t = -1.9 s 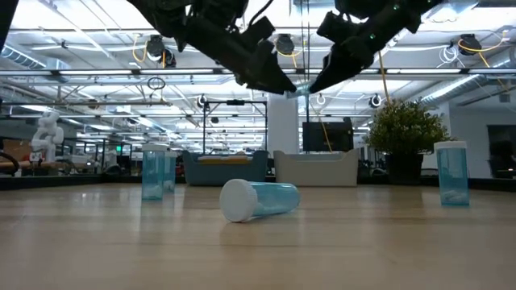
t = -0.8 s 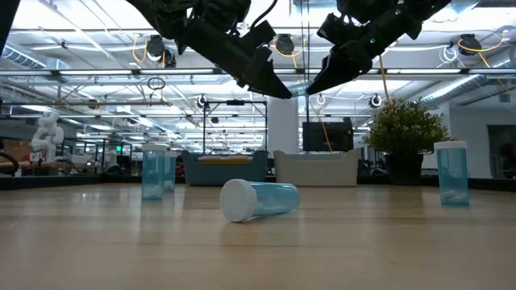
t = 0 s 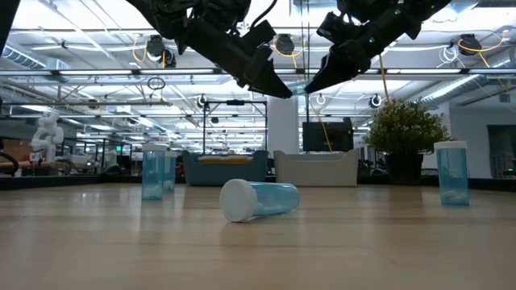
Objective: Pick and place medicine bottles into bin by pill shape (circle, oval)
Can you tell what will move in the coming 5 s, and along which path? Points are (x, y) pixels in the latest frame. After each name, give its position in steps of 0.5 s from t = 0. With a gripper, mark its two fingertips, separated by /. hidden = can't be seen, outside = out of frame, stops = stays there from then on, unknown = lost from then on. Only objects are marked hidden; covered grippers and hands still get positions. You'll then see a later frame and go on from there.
blue medicine bottle with white cap: (296, 90) (296, 90) (296, 90) (296, 90) (296, 89) (304, 48) (319, 33) (328, 33) stops
robot's left gripper: (288, 96)/(291, 95) (287, 96)/(291, 96) (289, 95)/(292, 95) (289, 95)/(291, 95) (289, 95)/(291, 95) (287, 63)/(290, 61) (315, 48)/(316, 44) (328, 52)/(330, 46) (328, 47)/(328, 41) (328, 46)/(329, 40) (325, 66)/(326, 51)
robot's right gripper: (309, 90)/(307, 90) (309, 90)/(307, 90) (309, 90)/(307, 90) (308, 90)/(307, 90) (306, 87)/(304, 86) (315, 36)/(312, 36) outside/(312, 1) (329, 13)/(325, 21) (334, 18)/(330, 26) stops

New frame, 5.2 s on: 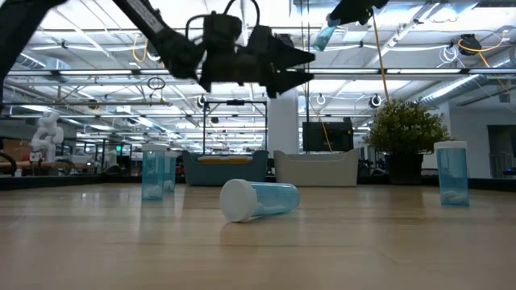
blue medicine bottle with white cap: (327, 33) (303, 72) (293, 124) (294, 154) hidden hidden hidden hidden hidden hidden hidden
robot's left gripper: (314, 76)/(315, 57) (247, 67)/(252, 62) (238, 70)/(242, 66) (239, 68)/(243, 64) (241, 66)/(244, 62) (244, 62)/(247, 57) (244, 62)/(247, 57) (247, 58)/(250, 52) (250, 53)/(249, 42) (220, 48)/(203, 34) (201, 116)/(148, 116)
robot's right gripper: (330, 18)/(328, 23) (306, 61)/(307, 64) (293, 113)/(296, 114) (295, 145)/(298, 146) (295, 157)/(298, 156) (296, 161)/(299, 160) (296, 160)/(300, 159) (311, 124)/(316, 126) (325, 83)/(325, 92) (334, 63)/(326, 78) (340, 63)/(328, 83)

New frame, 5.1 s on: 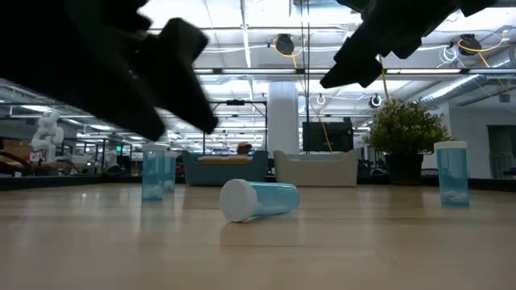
blue medicine bottle with white cap: (260, 200) (260, 200) (260, 200) (260, 200) (261, 200) (258, 201) (254, 199) (256, 197) (268, 171) (292, 99) (297, 21)
robot's left gripper: (214, 127)/(166, 133) (240, 105)/(204, 120) (256, 111)/(223, 130) (302, 123)/(238, 165) (312, 171)/(250, 205) (278, 204)/(239, 221) (265, 202)/(241, 214) (267, 194)/(244, 209) (266, 188)/(245, 203) (303, 93)/(302, 98) (301, 10)/(306, 2)
robot's right gripper: (341, 65)/(329, 86) (355, 66)/(338, 88) (379, 44)/(357, 69) (387, 21)/(363, 50) (395, 13)/(372, 41) (394, 14)/(371, 42) (390, 17)/(369, 43) (390, 17)/(368, 42) (390, 17)/(368, 42) (395, 27)/(374, 51) (384, 43)/(366, 63)

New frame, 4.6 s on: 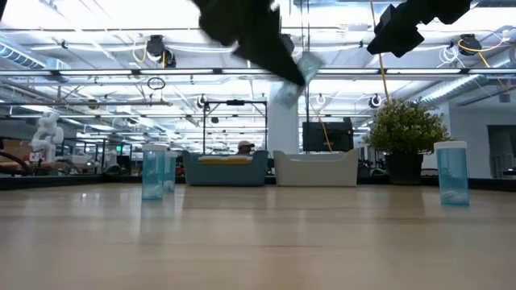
blue medicine bottle with white cap: (298, 81) (297, 6) hidden hidden hidden hidden hidden hidden hidden hidden hidden
robot's left gripper: (302, 80)/(303, 82) (303, 5)/outside outside outside outside outside outside outside outside outside (331, 24)/(336, 16)
robot's right gripper: (395, 27)/(373, 51) (378, 36)/(361, 58) (348, 0)/(335, 22) outside/(324, 4) outside/(317, 8) outside/(318, 7) outside/(318, 6) outside/(318, 2) outside/(317, 1) (332, 4)/(325, 24) (384, 56)/(375, 77)

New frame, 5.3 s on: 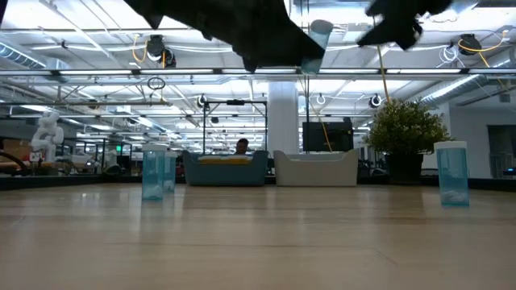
blue medicine bottle with white cap: (316, 48) (326, 73) (333, 78) (334, 76) (335, 74) (333, 82) (329, 102) (326, 122) (318, 146) hidden hidden
robot's left gripper: (319, 61)/(323, 55) (330, 89)/(335, 85) (335, 90)/(341, 85) (336, 89)/(341, 84) (337, 87)/(342, 82) (332, 90)/(342, 83) (288, 110)/(303, 107) (282, 121)/(294, 118) (283, 119)/(296, 115) (286, 115)/(299, 112) (285, 116)/(299, 112)
robot's right gripper: (368, 18)/(361, 44) outside/(317, 23) (333, 31)/(326, 48) (342, 49)/(333, 65) (341, 60)/(335, 68) (339, 60)/(334, 67) (324, 70)/(323, 74) (321, 106)/(324, 107) (318, 137)/(321, 137) (313, 156)/(316, 156) (314, 160)/(317, 159)

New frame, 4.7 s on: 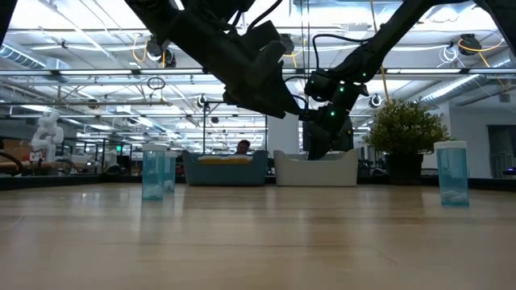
robot's left gripper: (285, 115)/(299, 112) (285, 116)/(298, 113) (284, 117)/(298, 114) (286, 116)/(299, 112) (290, 111)/(303, 104) (290, 95)/(304, 83) (293, 82)/(308, 65) stops
robot's right gripper: (313, 160)/(316, 159) (313, 159)/(317, 158) (314, 144)/(319, 143) (330, 97)/(335, 100) (353, 50)/(353, 59) (406, 29)/(392, 52) (476, 55)/(444, 76) (453, 93)/(427, 101) (464, 130)/(436, 135) (471, 141)/(441, 145) (460, 154)/(440, 156)

